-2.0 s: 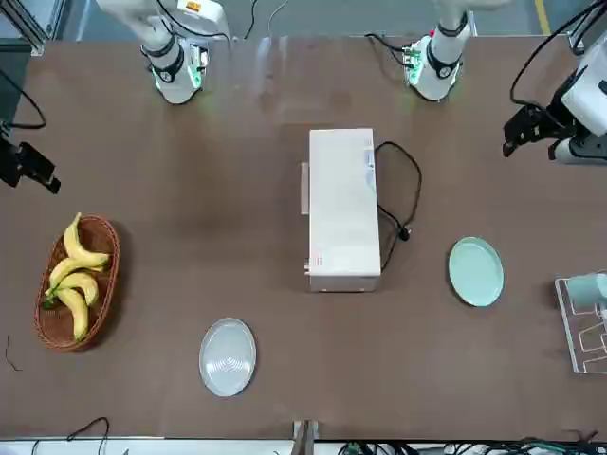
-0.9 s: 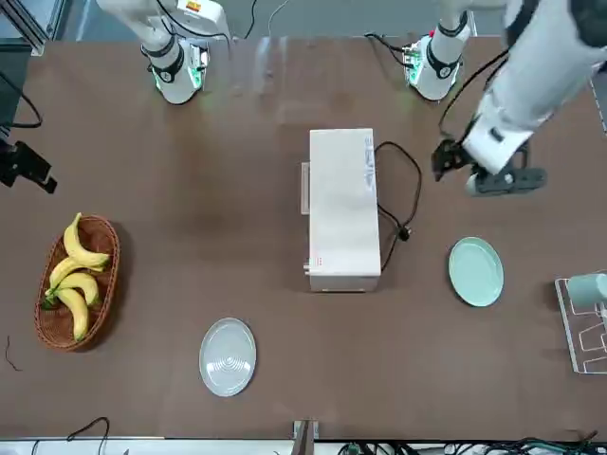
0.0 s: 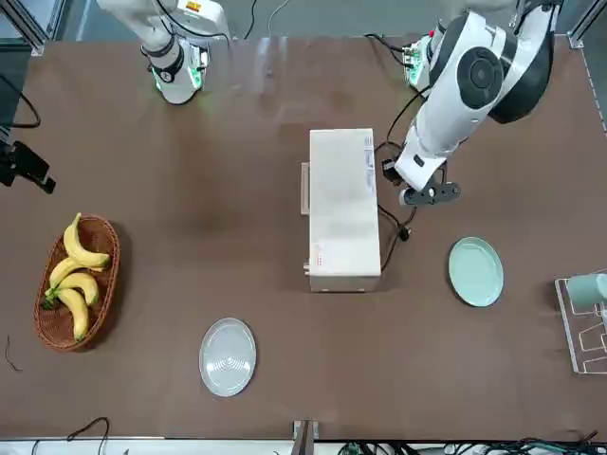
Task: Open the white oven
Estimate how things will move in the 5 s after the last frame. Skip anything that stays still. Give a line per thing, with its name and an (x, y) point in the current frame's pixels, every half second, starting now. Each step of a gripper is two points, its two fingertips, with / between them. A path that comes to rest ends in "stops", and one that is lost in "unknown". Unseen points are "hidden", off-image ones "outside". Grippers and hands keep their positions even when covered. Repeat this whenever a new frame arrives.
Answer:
left gripper: (50, 193)/(55, 183) (45, 193)/(49, 183) (86, 190)/(89, 180) (127, 187)/(129, 176) (169, 183)/(170, 173) (220, 180)/(220, 171) (270, 176)/(270, 168) (287, 178)/(287, 168) (295, 182)/(296, 168) (303, 186)/(305, 169) (304, 186)/(305, 171)
right gripper: (391, 184)/(385, 174) (382, 185)/(377, 175) (373, 188)/(368, 179) (365, 192)/(359, 183) (358, 195)/(352, 186) stops

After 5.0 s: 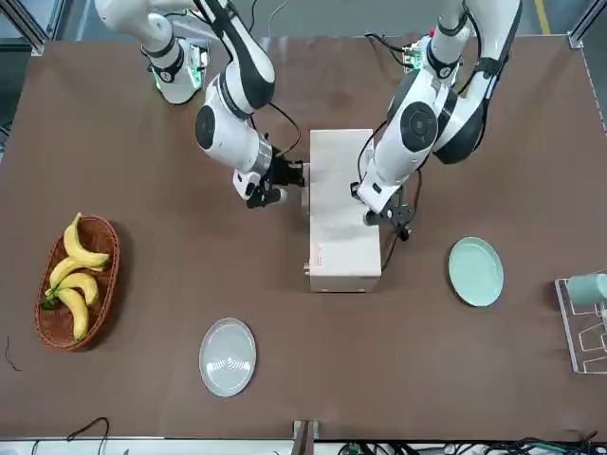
white oven door: (307, 201) (307, 201) (307, 201) (303, 201) (298, 202) (292, 209) (286, 215) stops
left gripper: (304, 186)/(305, 171) (304, 185)/(305, 177) (304, 185)/(305, 178) (296, 188)/(296, 181) (285, 193)/(285, 186) (273, 206)/(273, 199) (256, 219)/(256, 211) (225, 234)/(225, 226) (153, 248)/(152, 238) (92, 209)/(92, 200) (74, 177)/(76, 168)
right gripper: (358, 199)/(352, 191) (358, 199)/(352, 191) (358, 199)/(352, 191) (358, 199)/(352, 191) (358, 199)/(352, 191) (358, 199)/(352, 191) (358, 199)/(352, 191) (359, 201)/(354, 194) (377, 198)/(373, 190) (422, 196)/(418, 186) (480, 181)/(477, 171)

